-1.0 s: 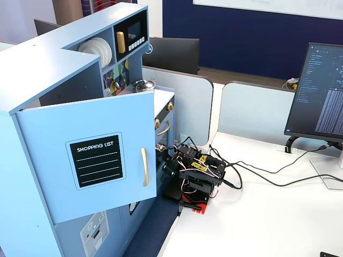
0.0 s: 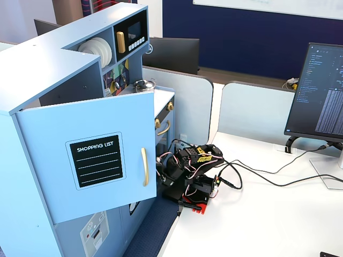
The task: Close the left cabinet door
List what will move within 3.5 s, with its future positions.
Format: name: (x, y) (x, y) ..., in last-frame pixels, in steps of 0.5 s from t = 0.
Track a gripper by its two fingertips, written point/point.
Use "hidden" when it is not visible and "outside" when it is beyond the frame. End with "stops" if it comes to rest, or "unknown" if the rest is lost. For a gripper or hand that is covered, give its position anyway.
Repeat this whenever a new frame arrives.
light blue cabinet door with shopping list board: (93, 154) (93, 154) (91, 151) (89, 148) (87, 145) (72, 139) (69, 138) (69, 138)
black robot gripper: (146, 180)/(149, 188) (166, 220)/(171, 225) (149, 211)/(155, 218) (133, 202)/(138, 211) (117, 193)/(121, 203) (103, 169)/(106, 177) (119, 159)/(121, 164) (142, 152)/(144, 155)

